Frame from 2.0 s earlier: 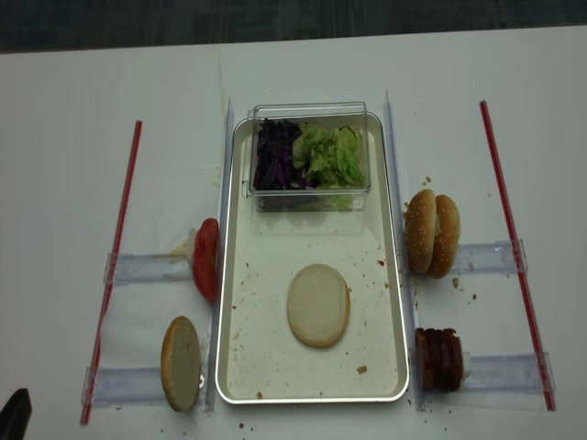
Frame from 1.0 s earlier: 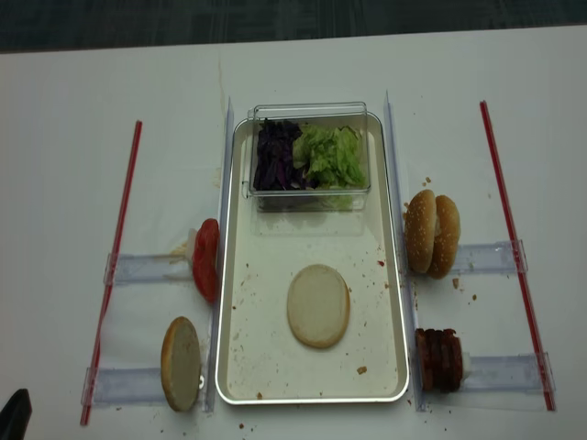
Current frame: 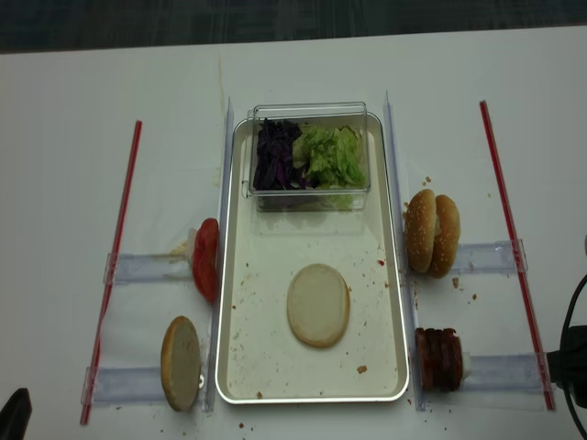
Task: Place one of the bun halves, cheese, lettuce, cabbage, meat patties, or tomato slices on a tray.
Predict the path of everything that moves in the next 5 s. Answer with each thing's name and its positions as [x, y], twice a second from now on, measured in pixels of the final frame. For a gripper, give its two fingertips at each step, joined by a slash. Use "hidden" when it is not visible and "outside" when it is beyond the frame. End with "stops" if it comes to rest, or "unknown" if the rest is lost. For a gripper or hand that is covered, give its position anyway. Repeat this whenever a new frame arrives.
green lettuce leaf: [325, 151] [325, 151] [325, 151] [325, 151] [325, 151] [325, 151] [325, 151] [325, 151] [326, 156] [329, 161] [328, 136]
right gripper: [561, 389]/[585, 389] [555, 372]/[585, 371] [536, 311]/[582, 307] [496, 180]/[552, 172] [473, 118]/[524, 112] [442, 116]/[490, 114] [339, 141]/[383, 126] [317, 161]/[360, 140] [314, 176]/[356, 153] [323, 176]/[343, 163] [328, 144]/[336, 139]

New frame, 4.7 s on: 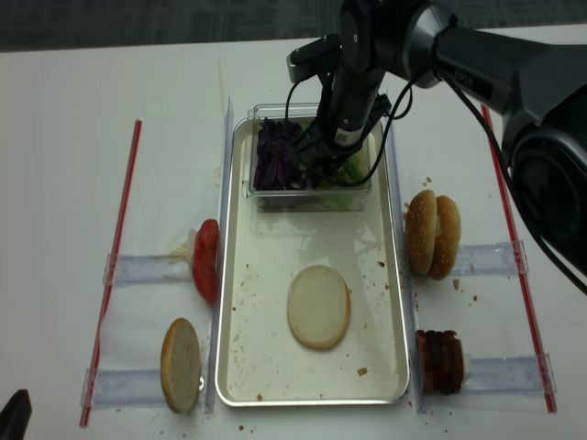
green lettuce leaf: [330, 163] [326, 115] [337, 104] [354, 151] [369, 218] [340, 268] [327, 295] [324, 304] [319, 307] stops
right gripper: [327, 173]/[336, 168] [329, 122]/[336, 117] [342, 111]/[349, 106] [358, 158]/[365, 153] [370, 224]/[378, 218] [340, 273]/[348, 267] [326, 298]/[334, 292] [321, 307]/[340, 291] [312, 306]/[359, 262] [339, 266]/[391, 223] [397, 216]/[456, 189]

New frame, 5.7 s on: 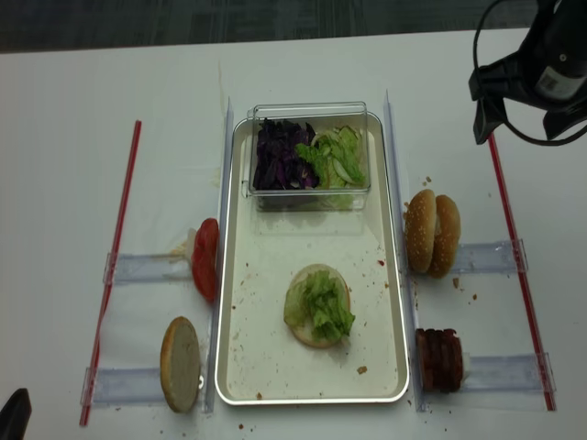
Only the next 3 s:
right gripper: [480, 144]/[549, 140] [487, 146]/[558, 143] [500, 220]/[575, 221] [524, 315]/[585, 318] [545, 378]/[585, 381] outside outside

